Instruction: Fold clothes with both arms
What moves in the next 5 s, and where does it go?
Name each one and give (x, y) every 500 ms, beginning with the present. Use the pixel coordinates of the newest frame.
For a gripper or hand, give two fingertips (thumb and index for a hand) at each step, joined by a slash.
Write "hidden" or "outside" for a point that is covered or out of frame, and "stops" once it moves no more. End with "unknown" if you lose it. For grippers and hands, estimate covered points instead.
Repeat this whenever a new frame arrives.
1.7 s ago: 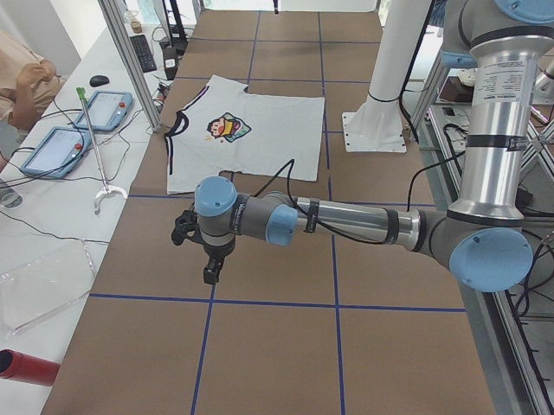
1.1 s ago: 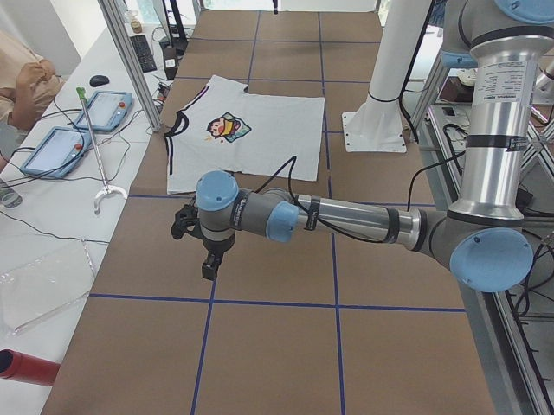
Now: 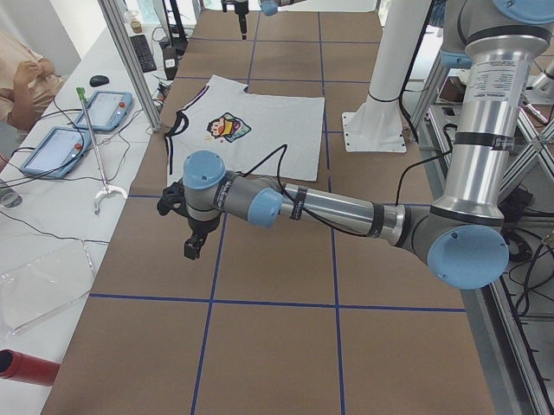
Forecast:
robot's right gripper: (244, 41)/(243, 33) (225, 58)/(224, 51) (216, 69)/(219, 62) (212, 75)/(217, 68) (211, 79)/(215, 73) (212, 80)/(216, 75) (214, 77)/(214, 77) (213, 82)/(214, 82) (211, 96)/(211, 96) (202, 98)/(202, 98) (198, 99)/(201, 96)

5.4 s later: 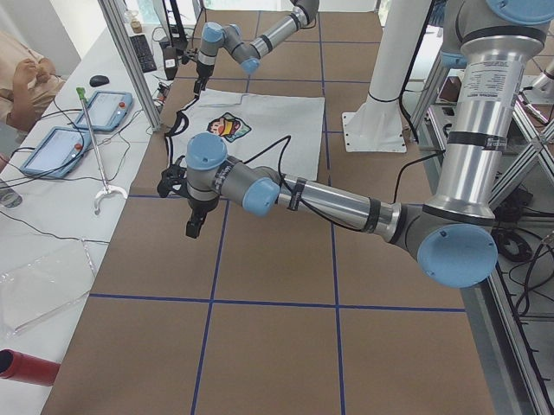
robot's left gripper: (194, 227)/(206, 201) (194, 200)/(204, 178) (187, 191)/(195, 170) (177, 191)/(182, 171) (173, 194)/(177, 177) (172, 194)/(174, 185) (171, 194)/(173, 186) (173, 194)/(175, 188) (173, 189)/(174, 189) (176, 161)/(176, 161) (189, 144)/(189, 143)
robot's right gripper: (199, 97)/(205, 89) (214, 76)/(220, 70) (221, 47)/(228, 44) (235, 37)/(242, 35) (243, 34)/(249, 33) stops

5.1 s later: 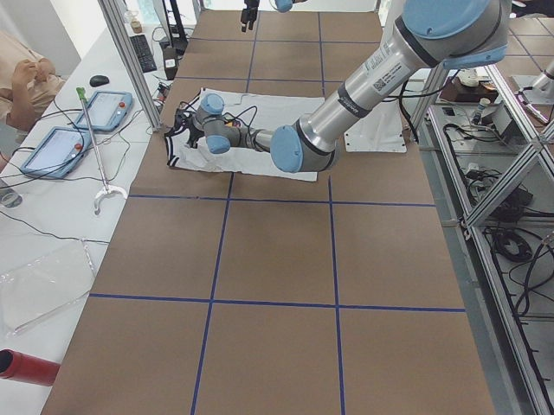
robot's left gripper: (190, 143)/(190, 143) (188, 146)/(188, 144) (188, 146)/(190, 133) (213, 139)/(214, 125) (246, 136)/(246, 120) (258, 137)/(258, 121) (259, 137)/(259, 121) (259, 137)/(259, 120) (260, 142)/(261, 124) (262, 144)/(263, 126) (278, 145)/(275, 127)
robot's right gripper: (244, 33)/(250, 31) (243, 33)/(249, 31) (244, 35)/(250, 33) (258, 52)/(265, 49) (288, 82)/(296, 77) (313, 96)/(322, 90) (320, 101)/(328, 95) (320, 102)/(326, 97) (321, 101)/(325, 99) (322, 98)/(322, 98) (322, 92)/(322, 92)

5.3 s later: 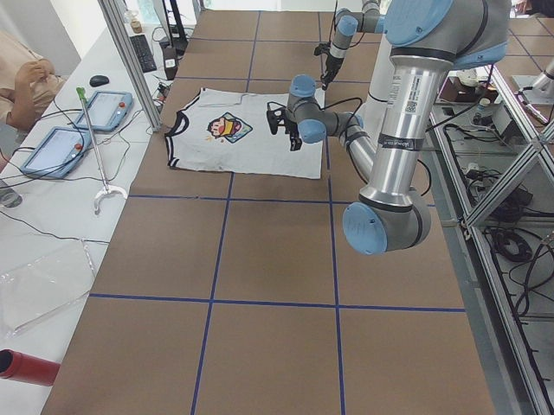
white printed T-shirt: (249, 131) (250, 131) (250, 131) (250, 131) (250, 131) (250, 131) (250, 131) (253, 130) (261, 128) (268, 126) (261, 128)
bystander's hand: (40, 73)/(49, 67) (40, 73)/(50, 67) (41, 73)/(50, 67) (43, 72)/(53, 65) (46, 70)/(58, 63) (48, 72)/(60, 66) stops
robot's left gripper: (289, 149)/(285, 134) (311, 157)/(304, 143) (324, 166)/(315, 153) (325, 174)/(317, 162) (324, 178)/(316, 167) (323, 180)/(316, 170) (320, 177)/(318, 174) (321, 162)/(321, 162) (342, 144)/(342, 144) (349, 137)/(349, 136) (320, 133)/(320, 132)
robot's right gripper: (323, 90)/(323, 90) (324, 89)/(324, 89) (324, 88)/(324, 88) (324, 88)/(324, 88) (324, 88)/(325, 88) (325, 88)/(325, 88) (325, 88)/(325, 88) (325, 87)/(325, 87) (334, 81)/(334, 81) (341, 72)/(341, 72) (322, 72)/(322, 72)

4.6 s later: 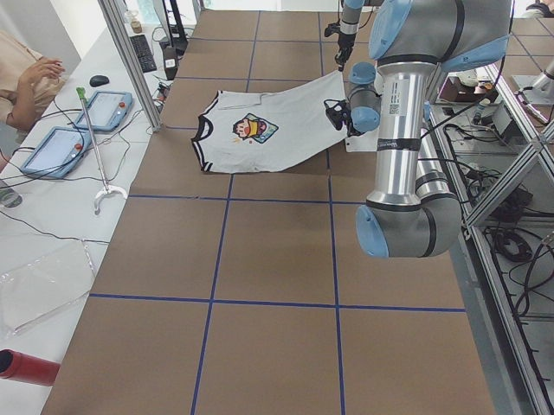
white printed T-shirt: (269, 126) (259, 128) (250, 130) (245, 131) (241, 131) stops
bystander's hand: (49, 73)/(62, 67) (48, 72)/(61, 66) (48, 72)/(60, 65) (46, 70)/(58, 62) (45, 69)/(57, 61) (43, 70)/(55, 63) (41, 70)/(52, 64) (38, 72)/(47, 66) stops
robot's left gripper: (348, 136)/(348, 136) (313, 134)/(312, 133) (263, 142)/(263, 142) (239, 150)/(239, 150) (226, 159)/(226, 159) (217, 167)/(217, 167) (214, 169)/(214, 167) (207, 171)/(207, 167) (212, 159)/(212, 157) (223, 152)/(223, 147) (223, 157)/(223, 138)
robot's right gripper: (340, 72)/(340, 71) (316, 73)/(316, 73) (278, 71)/(278, 71) (257, 67)/(257, 67) (241, 77)/(241, 77) (231, 84)/(231, 84) (227, 85)/(227, 85) (221, 83)/(229, 78) (247, 84)/(257, 79) (263, 91)/(275, 88) (266, 95)/(278, 92)

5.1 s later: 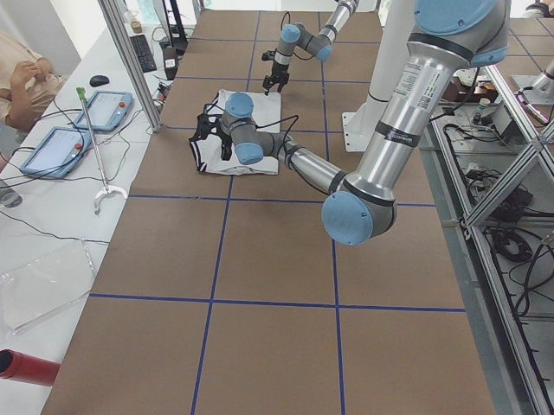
white printed T-shirt: (239, 133) (239, 133) (239, 133) (240, 132) (244, 130) (268, 122) (292, 115) (296, 114) stops
robot's left gripper: (223, 157)/(223, 136) (222, 155)/(223, 134) (221, 156)/(221, 134) (220, 157)/(220, 136) (219, 158)/(219, 136) (227, 141)/(226, 119) (258, 125)/(255, 103) (283, 127)/(276, 105) (296, 143)/(287, 126) (300, 153)/(292, 138) (303, 160)/(295, 147)
robot's right gripper: (266, 96)/(278, 93) (268, 96)/(279, 93) (271, 97)/(281, 94) (276, 97)/(278, 97) (281, 93)/(281, 92) (300, 81)/(301, 81) (343, 83)/(343, 83) (356, 85)/(359, 80) (312, 77)/(324, 71) (277, 67)/(291, 65) (274, 68)/(288, 65)

